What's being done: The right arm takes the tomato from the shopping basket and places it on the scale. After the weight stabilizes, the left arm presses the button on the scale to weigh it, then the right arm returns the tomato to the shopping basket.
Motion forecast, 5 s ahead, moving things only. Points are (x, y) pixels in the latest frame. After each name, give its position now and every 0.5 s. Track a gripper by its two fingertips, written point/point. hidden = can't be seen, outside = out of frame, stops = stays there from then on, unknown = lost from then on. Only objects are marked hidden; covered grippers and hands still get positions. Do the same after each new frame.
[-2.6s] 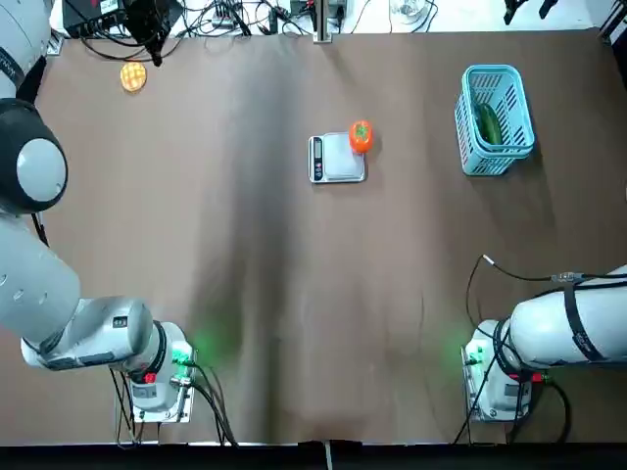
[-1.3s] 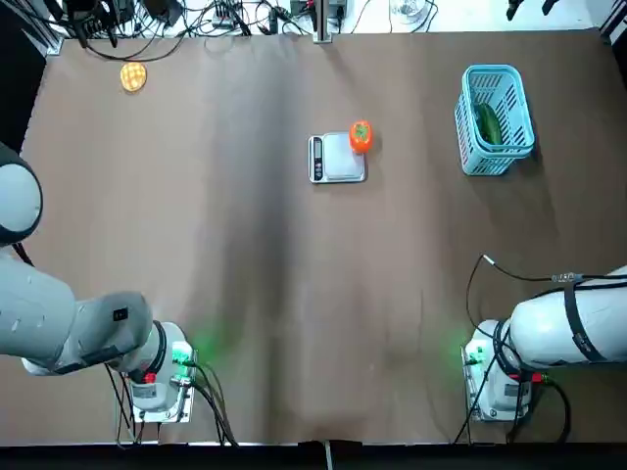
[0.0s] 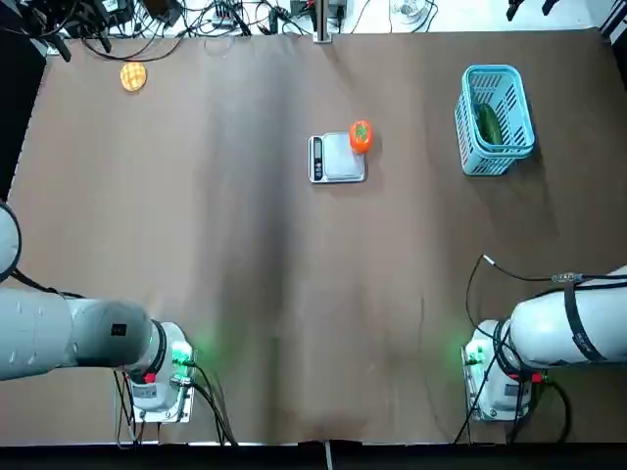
right gripper: (509, 20)/(545, 15) (509, 20)/(545, 15) (509, 20)/(545, 15) (510, 20)/(546, 15) (510, 20)/(546, 15) (459, 26)/(491, 17) (428, 50)/(456, 45) (401, 77)/(426, 79) (375, 105)/(396, 113) (372, 115)/(387, 127) (369, 122)/(381, 136)

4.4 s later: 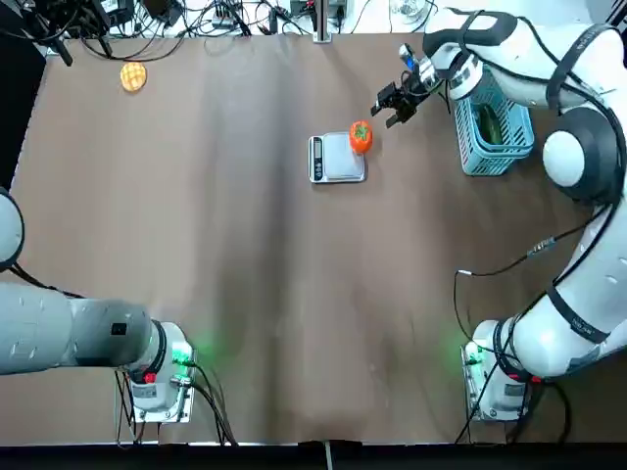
red-orange tomato: (361, 136) (361, 136) (361, 136) (360, 137) (360, 137) (359, 134) (358, 126) (377, 99) (428, 69) (479, 60) (498, 73)
right gripper: (372, 114)/(388, 125) (370, 121)/(382, 135) (364, 122)/(374, 139) (359, 125)/(372, 142) (358, 127)/(371, 144) (357, 127)/(370, 141) (356, 119)/(369, 133) (375, 91)/(388, 102) (423, 61)/(440, 66) (472, 54)/(490, 54) (489, 70)/(510, 67)

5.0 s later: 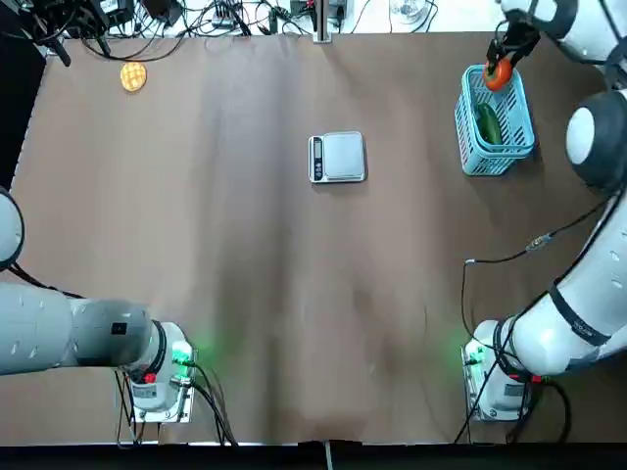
red-orange tomato: (498, 73) (492, 102) (491, 112) (488, 110) (484, 109) stops
right gripper: (489, 70)/(510, 67) (485, 98)/(504, 96) (484, 108)/(504, 105) (494, 78)/(518, 75) (504, 49)/(531, 45) (516, 25)/(547, 20) (532, 11)/(565, 6) (536, 9)/(570, 2) stops

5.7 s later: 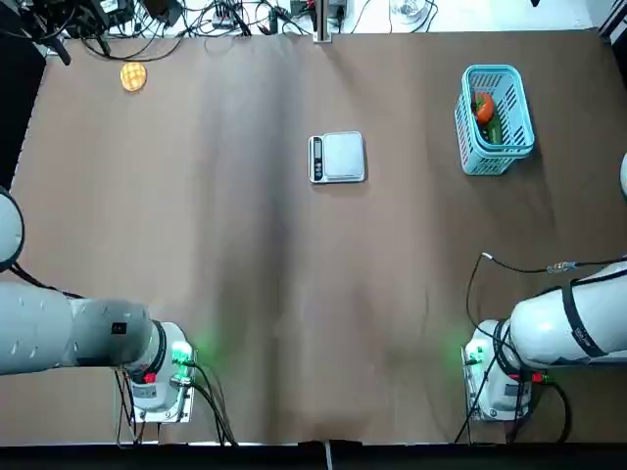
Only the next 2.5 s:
left gripper: (68, 64)/(108, 54) (68, 60)/(108, 51) (69, 46)/(107, 38) (65, 42)/(106, 37) stops

